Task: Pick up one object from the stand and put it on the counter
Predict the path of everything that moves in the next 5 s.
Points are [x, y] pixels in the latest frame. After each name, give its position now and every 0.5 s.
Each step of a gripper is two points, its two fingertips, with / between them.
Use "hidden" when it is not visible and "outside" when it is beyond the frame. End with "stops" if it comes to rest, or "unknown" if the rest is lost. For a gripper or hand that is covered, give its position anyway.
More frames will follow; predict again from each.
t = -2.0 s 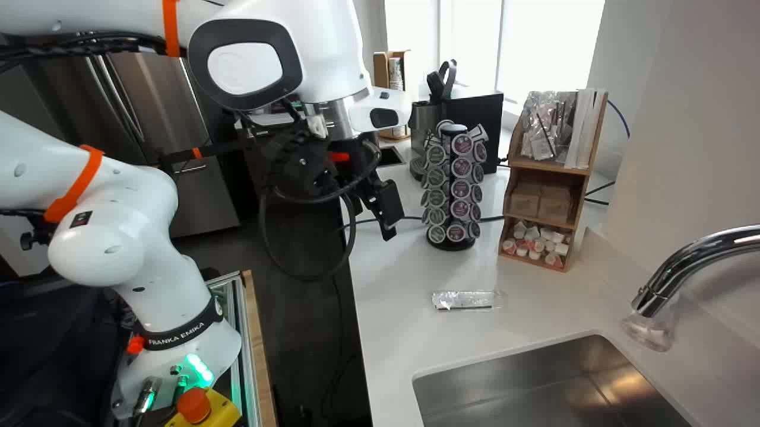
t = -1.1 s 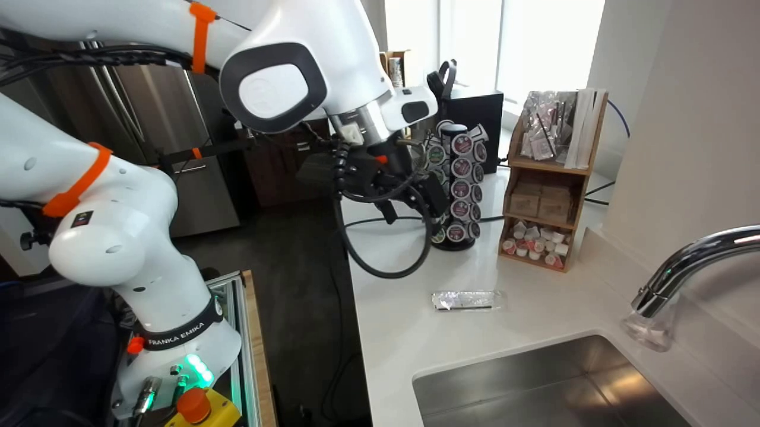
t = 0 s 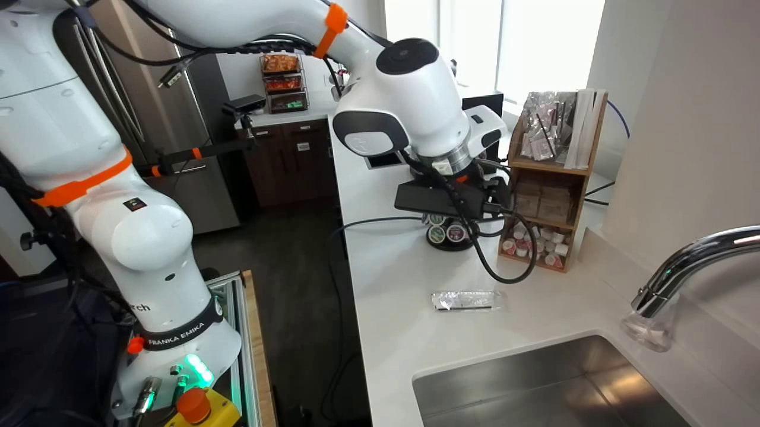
gripper: [494, 214]/[451, 209] [502, 226]/[461, 216] [517, 235]/[476, 225] [522, 227]/[482, 218] [532, 237]/[494, 229] [545, 242]/[507, 235] [551, 241]/[513, 235] [550, 243]/[514, 239] [544, 245]/[518, 243] [546, 245]/[520, 243] [545, 244]/[525, 243]

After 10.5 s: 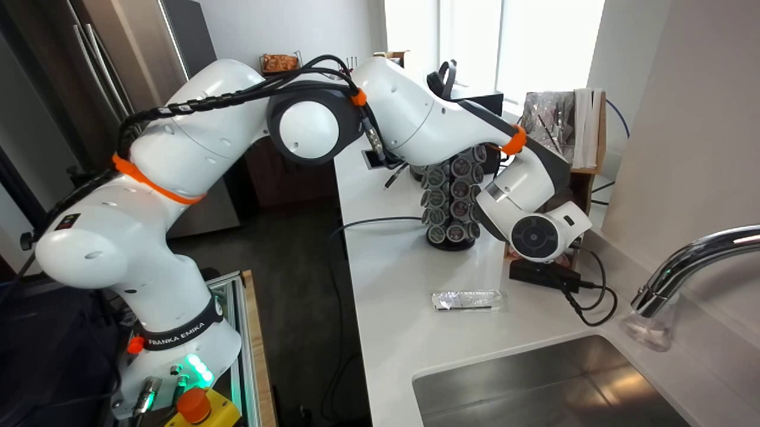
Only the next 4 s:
gripper: [554, 240]/[544, 239] [544, 238]/[534, 237] [524, 254]/[514, 251] [497, 266]/[488, 263] [481, 283]/[472, 279] [486, 289]/[465, 280] [500, 283]/[463, 266] [499, 311]/[458, 289] [519, 279]/[470, 261]

